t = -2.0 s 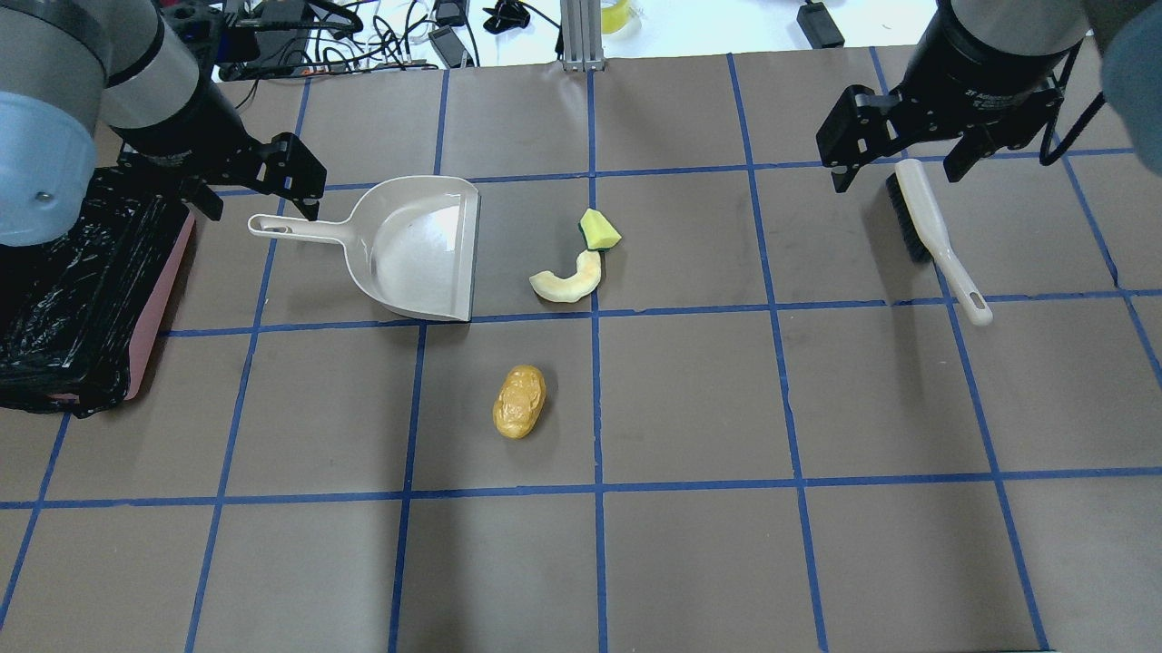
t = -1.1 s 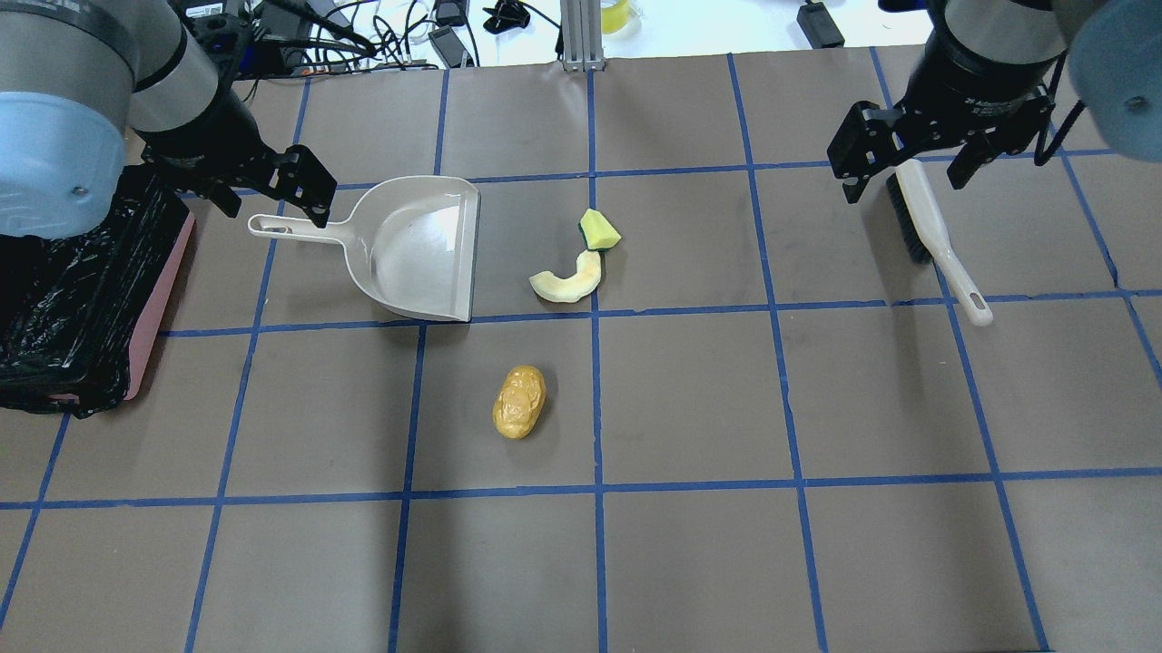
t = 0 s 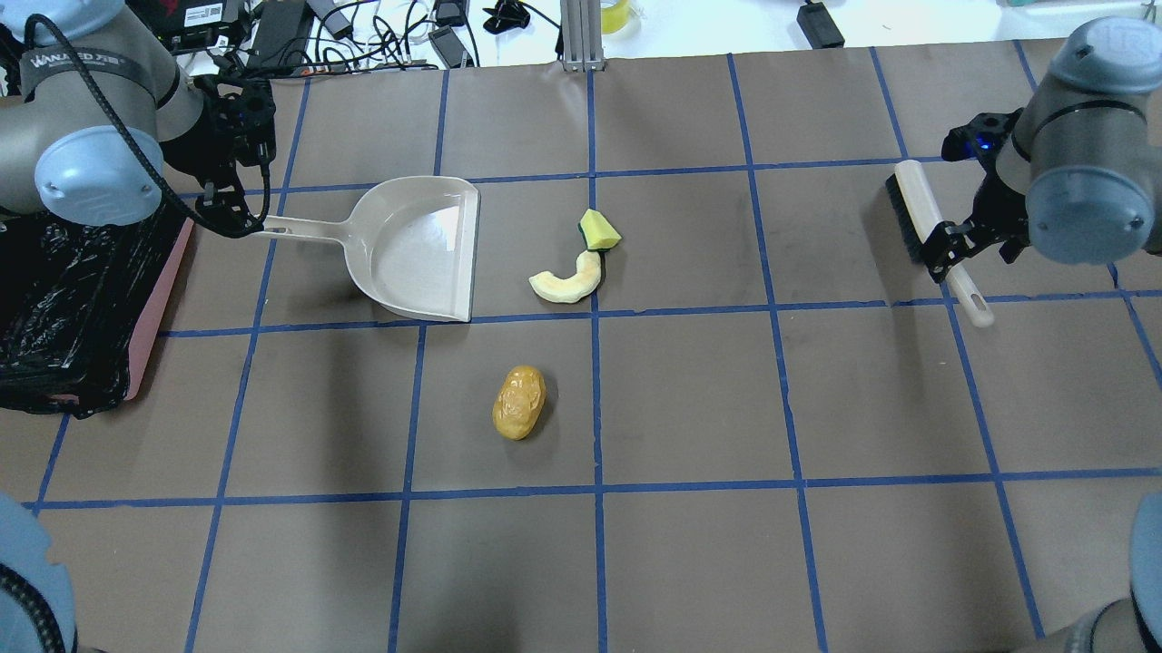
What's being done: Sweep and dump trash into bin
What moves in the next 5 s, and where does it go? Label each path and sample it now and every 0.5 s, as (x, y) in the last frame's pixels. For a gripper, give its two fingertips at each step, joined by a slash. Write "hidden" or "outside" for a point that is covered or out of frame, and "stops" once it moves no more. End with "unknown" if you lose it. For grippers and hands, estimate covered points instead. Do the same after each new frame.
white brush with black bristles: (933, 232) (933, 232) (929, 233) (950, 209) (872, 192) (757, 204) (672, 225) (603, 245) (534, 266) (483, 259) (454, 247)
pale curved peel: (568, 281) (568, 281) (568, 281) (568, 281) (568, 281) (568, 281) (553, 285) (531, 291) (509, 297) hidden hidden
robot's left gripper: (257, 169)/(262, 229) (294, 179)/(291, 236) (289, 201)/(286, 254) (291, 213)/(291, 258) (295, 218)/(295, 258) (298, 223)/(298, 256) (299, 231)/(299, 250) (304, 232)/(304, 251) stops
robot's right gripper: (936, 273)/(1003, 256) (930, 302)/(987, 287) (952, 299)/(972, 295) (970, 278)/(991, 274) (885, 256)/(906, 251) (761, 265)/(781, 261) (663, 284)/(682, 279) (599, 318)/(618, 317) (532, 332)/(551, 334) (460, 315)/(478, 319) (402, 299)/(421, 304)

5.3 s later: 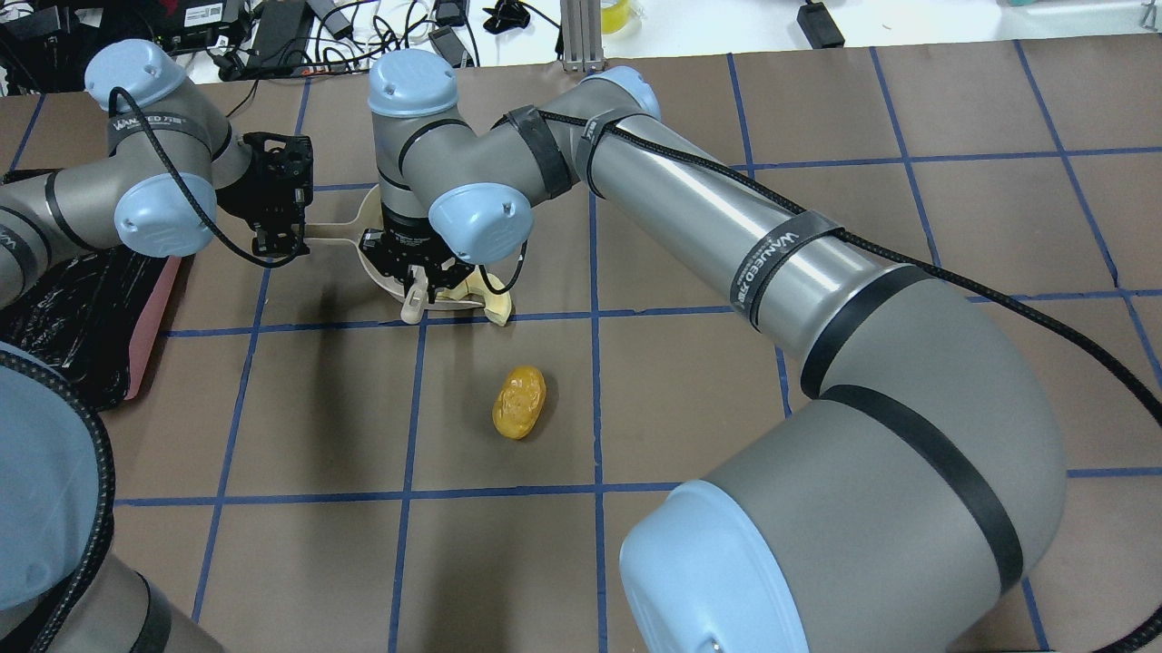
white dustpan: (409, 236) (396, 257) (381, 284) (378, 294) (367, 309) (366, 330) (373, 360) (379, 376) stops
white brush with black bristles: (436, 239) (470, 262) (480, 299) (438, 310) (438, 286) (482, 266) (560, 317) (589, 393) (545, 403) (479, 382) (433, 351)
yellow sponge piece: hidden (394, 247) (388, 255) (382, 265) (375, 274) (377, 295) (384, 327) (390, 340) (390, 345) (389, 346) hidden
pale curved peel: (483, 296) (466, 304) (433, 322) (383, 327) (373, 334) (376, 354) (387, 386) (393, 403) (390, 408) (381, 409) (370, 406)
robot's left gripper: (307, 232)/(307, 252) (291, 254)/(289, 273) (281, 270)/(278, 291) (276, 273)/(273, 293) (267, 281)/(263, 302) (259, 304)/(255, 326) (267, 342)/(263, 364) (274, 360)/(270, 382) stops
robot's right gripper: (433, 288)/(452, 291) (492, 320)/(511, 323) (471, 359)/(489, 363) (410, 362)/(428, 368) (403, 343)/(422, 349) (474, 318)/(494, 319) (555, 375)/(576, 376) (589, 453)/(611, 457) (523, 480)/(542, 486) (443, 444)/(462, 449) (399, 414)/(419, 419)

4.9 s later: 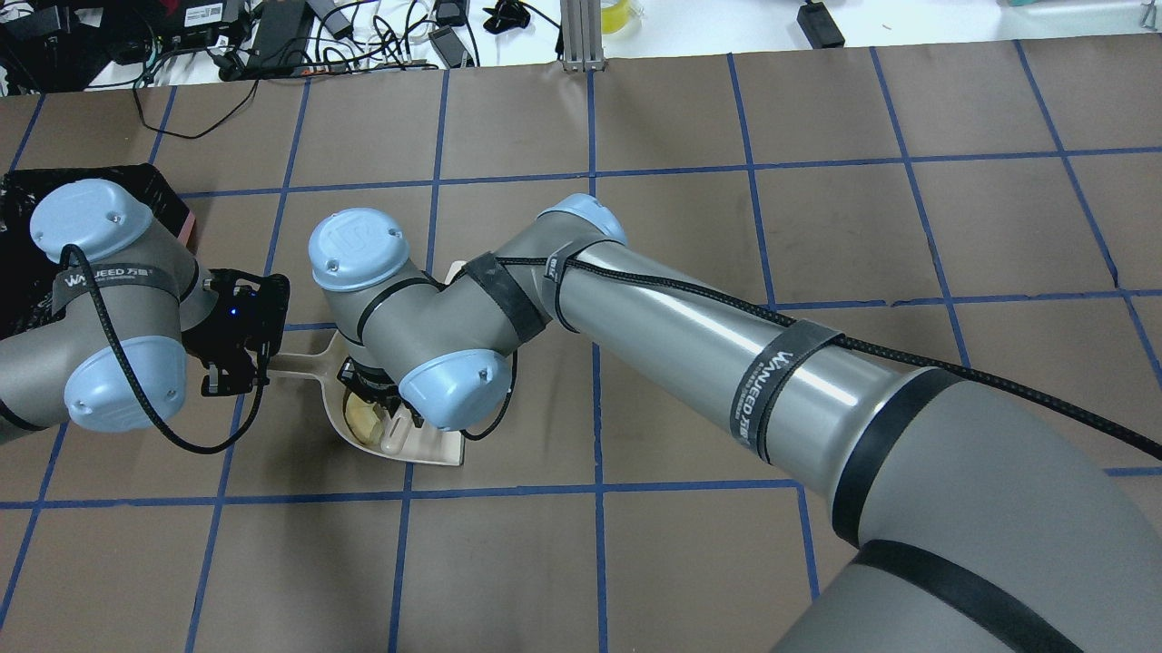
white dustpan: (376, 377) (378, 371) (377, 359) (352, 338) (260, 321) (168, 304) (113, 294) hidden hidden hidden hidden
white brush with black bristles: (429, 355) (448, 335) (486, 300) (571, 241) (692, 212) (812, 182) (896, 175) (926, 200) (940, 218) stops
yellow sponge piece: hidden hidden (375, 325) (347, 307) (251, 299) (154, 291) (96, 287) hidden hidden hidden hidden
pale curved peel: (369, 408) (374, 399) (376, 387) (352, 366) (261, 348) (170, 330) (116, 319) hidden (0, 287) hidden hidden
orange potato-like lump: hidden hidden hidden (385, 304) (287, 284) (189, 264) (131, 252) hidden (76, 274) (105, 244) (129, 219)
robot's left gripper: (273, 359)/(269, 382) (275, 354)/(272, 377) (277, 352)/(274, 375) (253, 341)/(252, 363) (165, 318)/(166, 340) (31, 348)/(33, 368) outside outside outside outside outside
robot's right gripper: (401, 416)/(420, 421) (422, 410)/(442, 413) (473, 371)/(493, 372) (561, 306)/(581, 309) (705, 263)/(726, 264) (868, 234)/(890, 232) (946, 234)/(966, 231) (958, 270)/(977, 266) (957, 284)/(977, 281) (954, 285)/(974, 282) (942, 270)/(994, 263)

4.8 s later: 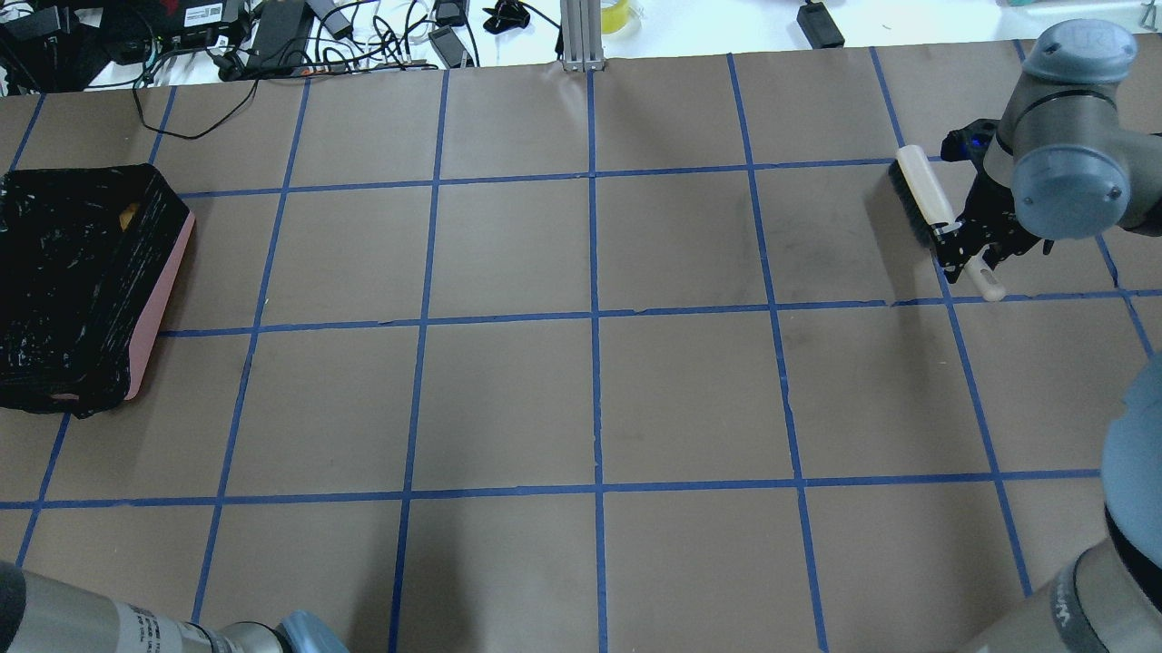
white dustpan: hidden hidden (4, 282) (7, 298) (6, 266) (4, 230) (11, 189) (142, 149) (298, 124) (369, 170) (380, 213)
yellow sponge piece: hidden (0, 263) (12, 261) (26, 265) (45, 285) (65, 308) (76, 321) stops
robot's left gripper: outside outside outside outside outside outside outside outside (164, 99)/(164, 126) (271, 166)/(270, 187) (281, 199)/(277, 219)
robot's right gripper: (952, 279)/(978, 275) (939, 265)/(1001, 256) (947, 234)/(1018, 222) (962, 182)/(1037, 163) (951, 128)/(1043, 104) (862, 162)/(966, 143) (814, 185)/(918, 171) stops

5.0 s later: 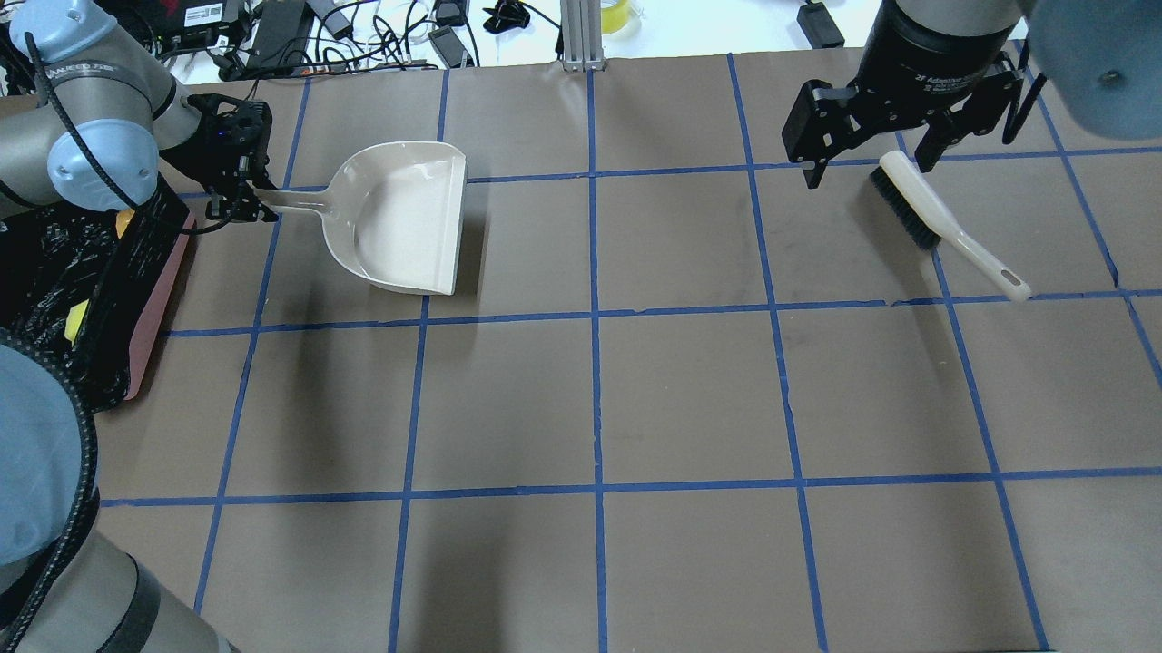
white dustpan: (380, 216) (383, 224) (387, 229) (391, 233) stops
robot's left gripper: (281, 199)/(277, 219) (287, 207)/(283, 227) (299, 213)/(296, 233) (311, 206)/(305, 238) (305, 167)/(306, 212) (284, 135)/(307, 185) (262, 155)/(312, 197) (247, 183)/(319, 209) (229, 194)/(318, 195) (221, 203)/(313, 199) (218, 204)/(309, 200)
robot's right gripper: (812, 180)/(915, 166) (811, 178)/(914, 164) (799, 169)/(901, 158) stops

